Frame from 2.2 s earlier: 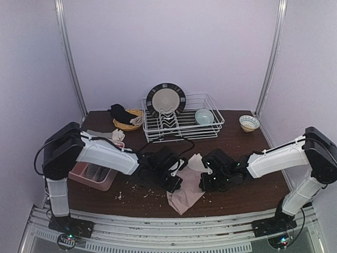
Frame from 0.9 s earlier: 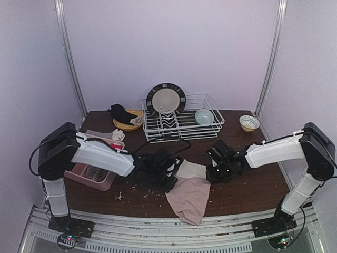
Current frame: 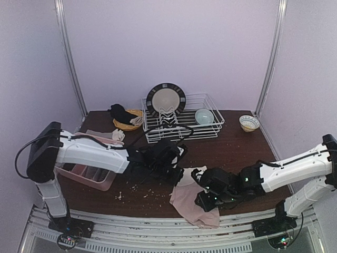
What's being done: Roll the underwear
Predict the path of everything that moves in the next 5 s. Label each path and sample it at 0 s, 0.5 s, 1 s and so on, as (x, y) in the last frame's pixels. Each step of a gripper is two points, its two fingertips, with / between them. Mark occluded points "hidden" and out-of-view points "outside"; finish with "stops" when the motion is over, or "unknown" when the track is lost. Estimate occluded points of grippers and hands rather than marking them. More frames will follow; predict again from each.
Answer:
pink underwear with cream waistband: (196, 196) (196, 196) (197, 196) (198, 196) (193, 196) (179, 197) (171, 197) (169, 196) (169, 193) stops
left gripper: (182, 177)/(176, 185) (169, 189)/(167, 197) (174, 194)/(171, 202) (181, 199)/(177, 205) (181, 202)/(177, 206) (170, 199)/(165, 203) (161, 200)/(156, 204) (157, 194)/(152, 198) (158, 191)/(152, 195) (160, 190)/(155, 193) (172, 199)/(168, 202)
right gripper: (196, 202)/(205, 211) (201, 198)/(213, 211) (206, 191)/(219, 207) (211, 185)/(224, 201) (214, 182)/(227, 199) (208, 183)/(218, 198) (188, 175)/(193, 183) (178, 172)/(181, 177) (178, 165)/(182, 170) (181, 160)/(185, 165) (192, 162)/(199, 168)

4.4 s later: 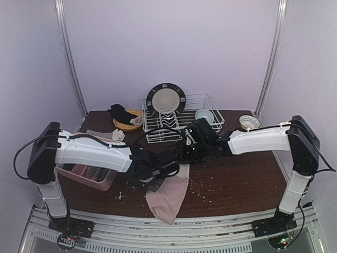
pink underwear with cream waistband: (170, 191) (170, 192) (170, 193) (170, 193) (170, 193) (171, 193) (175, 193) (178, 195) (178, 193) (178, 192) (178, 190)
left gripper: (158, 188)/(153, 192) (170, 197)/(165, 201) (181, 207)/(177, 210) (167, 198)/(161, 201) (158, 193)/(153, 197) (158, 193)/(153, 197) (160, 195)/(156, 199) (163, 197)/(158, 200) (162, 198)/(158, 201) (161, 199)/(158, 202) (159, 198)/(155, 202)
right gripper: (179, 159)/(182, 164) (190, 161)/(197, 168) (197, 163)/(205, 170) (188, 168)/(196, 173) (181, 173)/(187, 178) (182, 174)/(187, 178) (181, 169)/(187, 173) (176, 170)/(182, 175) (173, 168)/(179, 173) (170, 165)/(176, 170) (172, 160)/(179, 165)

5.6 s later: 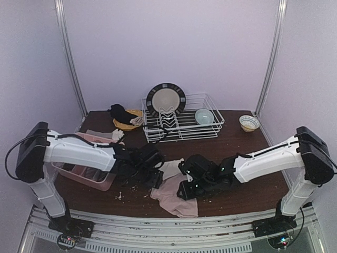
pink underwear with cream waistband: (175, 189) (178, 191) (182, 193) (182, 193) (182, 193) (182, 193) (183, 192) (187, 190) (190, 189) stops
left gripper: (160, 184)/(156, 189) (163, 185)/(159, 189) (163, 186)/(160, 190) (173, 182)/(168, 187) (176, 186)/(170, 191) (166, 183)/(162, 189) (157, 179)/(153, 186) (152, 177)/(148, 185) (149, 176)/(145, 185) (155, 177)/(151, 186) (161, 179)/(158, 187)
right gripper: (177, 195)/(184, 200) (193, 192)/(198, 198) (208, 186)/(212, 195) (195, 196)/(201, 205) (199, 196)/(204, 205) (199, 197)/(205, 207) (199, 198)/(206, 207) (201, 195)/(208, 205) (188, 194)/(198, 206) (175, 208)/(185, 216) (175, 212)/(185, 220)

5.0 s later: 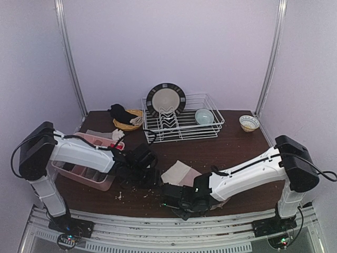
pink underwear with cream waistband: (191, 189) (191, 189) (191, 191) (194, 193) (199, 192) (203, 193) (208, 193) (211, 194) (214, 193) (216, 193) (211, 190)
left gripper: (161, 179)/(157, 187) (167, 177)/(163, 182) (165, 178)/(161, 183) (159, 170)/(157, 179) (155, 172)/(153, 181) (169, 174)/(165, 181) (183, 176)/(178, 182) (193, 177)/(187, 182) (196, 177)/(190, 182) (197, 177)/(192, 182) (196, 174)/(191, 180)
right gripper: (175, 212)/(185, 220) (178, 212)/(188, 220) (181, 212)/(191, 221) (191, 199)/(200, 206) (200, 188)/(207, 192) (206, 189)/(213, 194) (212, 192)/(219, 196) (217, 191)/(224, 196) (220, 191)/(226, 196) (219, 191)/(225, 196) (214, 200)/(220, 206)

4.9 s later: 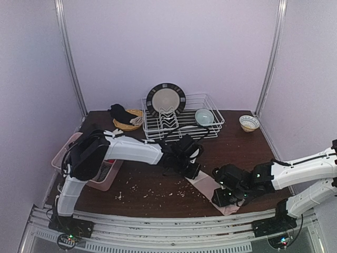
pink underwear with cream waistband: (213, 191) (205, 187) (194, 185) (190, 184) (190, 183) (195, 188) (197, 191) (197, 191) (197, 191) (196, 192) (198, 186)
left gripper: (199, 173)/(193, 179) (186, 174)/(182, 181) (178, 184)/(175, 189) (179, 172)/(173, 177) (178, 174)/(172, 179) (176, 189)/(172, 197) (161, 191)/(155, 203) (151, 190)/(145, 200) (151, 191)/(145, 201) (151, 193)/(145, 203) (163, 194)/(151, 206)
right gripper: (213, 200)/(219, 207) (218, 198)/(222, 204) (215, 188)/(219, 194) (214, 194)/(219, 203) (216, 191)/(219, 200) (217, 179)/(219, 188) (196, 192)/(209, 204) (183, 223)/(196, 231) (185, 224)/(197, 231) (188, 222)/(199, 230) (195, 207)/(204, 212)

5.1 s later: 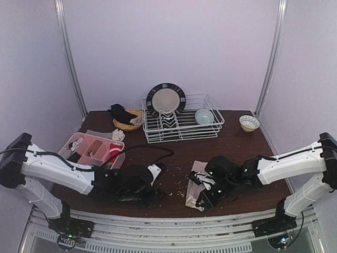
pink underwear with cream waistband: (199, 184) (200, 182) (201, 181) (201, 181) (201, 184) (198, 192) (196, 199) (195, 198) (196, 195) (195, 192) (197, 191)
left gripper: (165, 194)/(152, 206) (180, 200)/(170, 210) (190, 201)/(183, 208) (196, 201)/(191, 205) (196, 202)/(193, 205) (193, 210)/(191, 214) (193, 219)/(192, 222) (195, 217)/(193, 220) (195, 206)/(193, 209) (190, 199)/(188, 202) (194, 196)/(192, 198)
right gripper: (196, 204)/(205, 209) (197, 201)/(203, 202) (197, 201)/(203, 201) (198, 201)/(203, 201) (201, 199)/(206, 201) (205, 194)/(211, 200) (201, 203)/(209, 208) (199, 204)/(208, 210) (202, 203)/(208, 212) (202, 202)/(208, 211) (206, 199)/(213, 207)

